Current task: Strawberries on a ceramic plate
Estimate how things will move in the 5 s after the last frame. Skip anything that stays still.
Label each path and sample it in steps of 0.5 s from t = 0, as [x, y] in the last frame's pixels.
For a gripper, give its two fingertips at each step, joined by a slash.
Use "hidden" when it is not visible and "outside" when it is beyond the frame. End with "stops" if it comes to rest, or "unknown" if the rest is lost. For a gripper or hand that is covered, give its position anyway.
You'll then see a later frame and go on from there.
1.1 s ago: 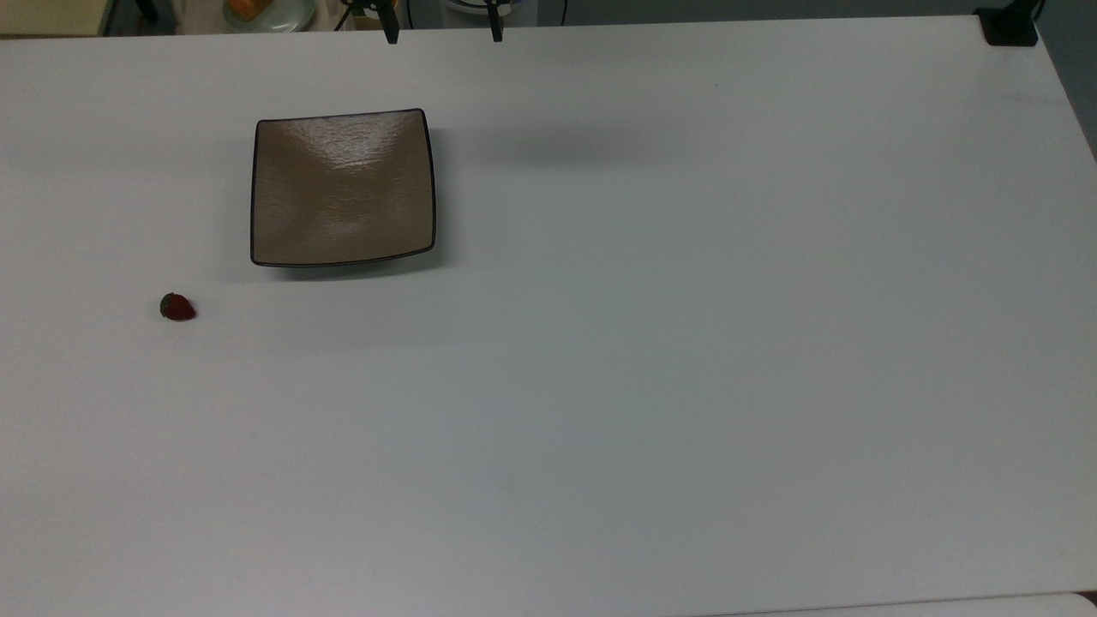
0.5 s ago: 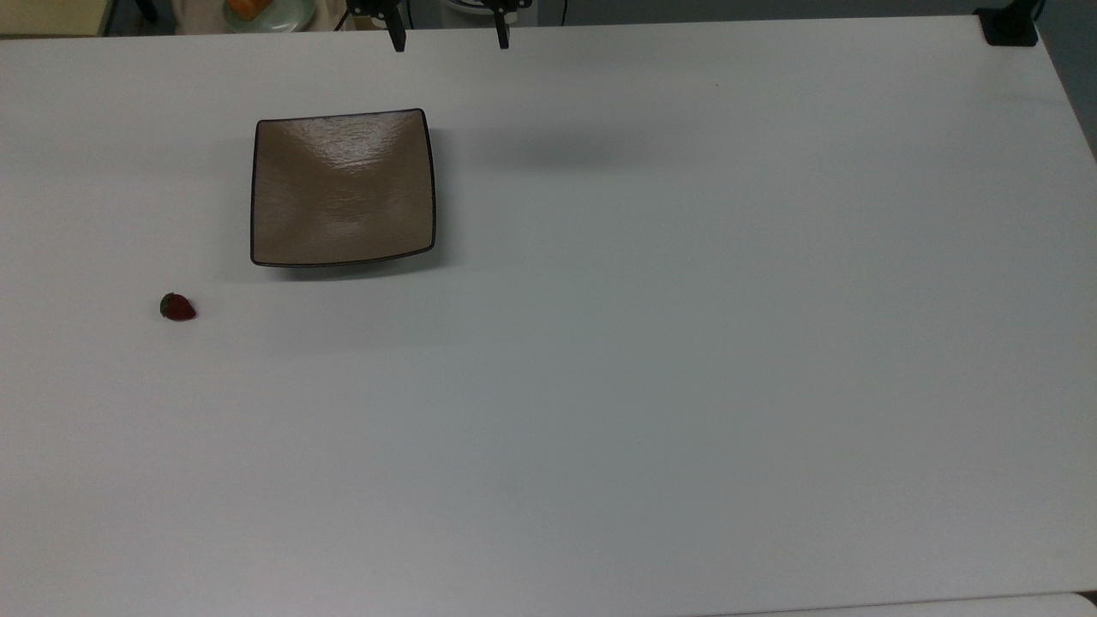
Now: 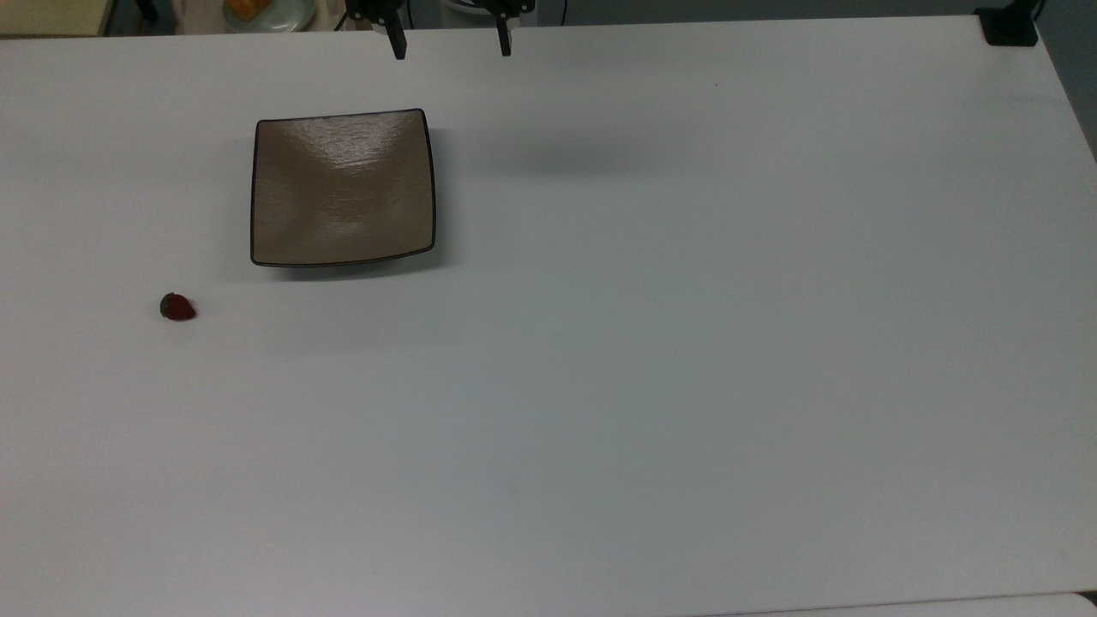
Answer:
red strawberry: [178, 307] [178, 307] [178, 307] [178, 307] [178, 307] [178, 307] [178, 307] [178, 307] [174, 304] [164, 256] [195, 186]
gripper: [405, 52]/[502, 49] [367, 47]/[463, 48] [227, 89]/[317, 107] [137, 162]/[220, 187] [117, 230]/[203, 245] [124, 263]/[206, 272] [132, 305]/[211, 315] [153, 315]/[205, 321] [161, 318]/[193, 322] [140, 273]/[175, 277] [178, 197]/[215, 199]

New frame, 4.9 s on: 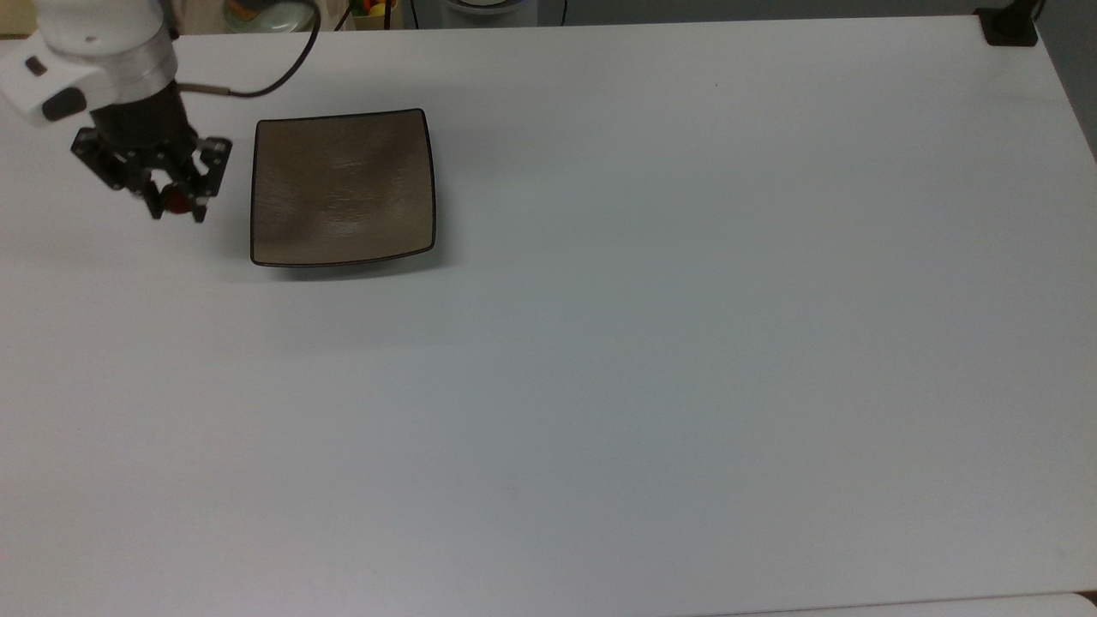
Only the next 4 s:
red strawberry: [177, 199] [257, 144] [301, 140] [328, 165] [343, 185] [353, 187] stops
gripper: [163, 212]/[200, 214] [244, 161]/[280, 158] [301, 146]/[333, 138] [327, 173]/[357, 165] [329, 206]/[359, 198] [308, 201]/[384, 186] [331, 86]/[424, 78] [399, 16]/[498, 15] [453, 31]/[550, 16]

